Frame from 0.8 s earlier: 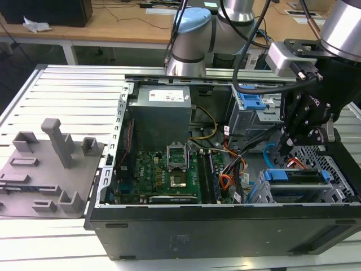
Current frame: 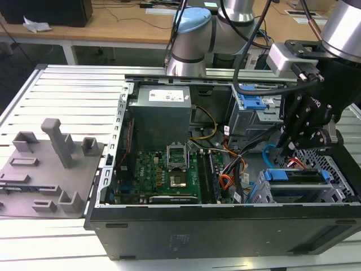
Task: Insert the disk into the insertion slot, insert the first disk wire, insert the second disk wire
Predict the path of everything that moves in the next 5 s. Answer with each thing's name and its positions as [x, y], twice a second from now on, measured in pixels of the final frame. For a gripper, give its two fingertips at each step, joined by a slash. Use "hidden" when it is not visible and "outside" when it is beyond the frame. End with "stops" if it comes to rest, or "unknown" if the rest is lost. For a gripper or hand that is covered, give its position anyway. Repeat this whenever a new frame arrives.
blue SATA cable: [270, 155] [270, 155] [270, 155] [270, 154] [270, 154] [271, 154] [271, 154] [272, 155] [274, 156] [276, 156] [279, 157]
black robot gripper: [278, 152]/[282, 157] [275, 153]/[280, 158] [274, 154]/[278, 159] [274, 154]/[278, 159] [275, 154]/[279, 160] [275, 154]/[279, 159] [276, 154]/[279, 159] [277, 157]/[281, 163] [280, 161]/[283, 166] [282, 163]/[285, 168] [286, 167]/[288, 172]

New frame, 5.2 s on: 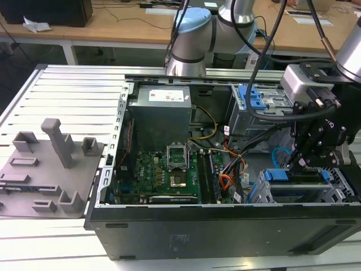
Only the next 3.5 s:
black robot gripper: [287, 169]/[290, 174] [289, 171]/[292, 176] [289, 173]/[292, 178] [290, 176]/[292, 181] [291, 177]/[294, 182] [294, 170]/[298, 176] [298, 162]/[303, 168] [301, 158]/[305, 163]

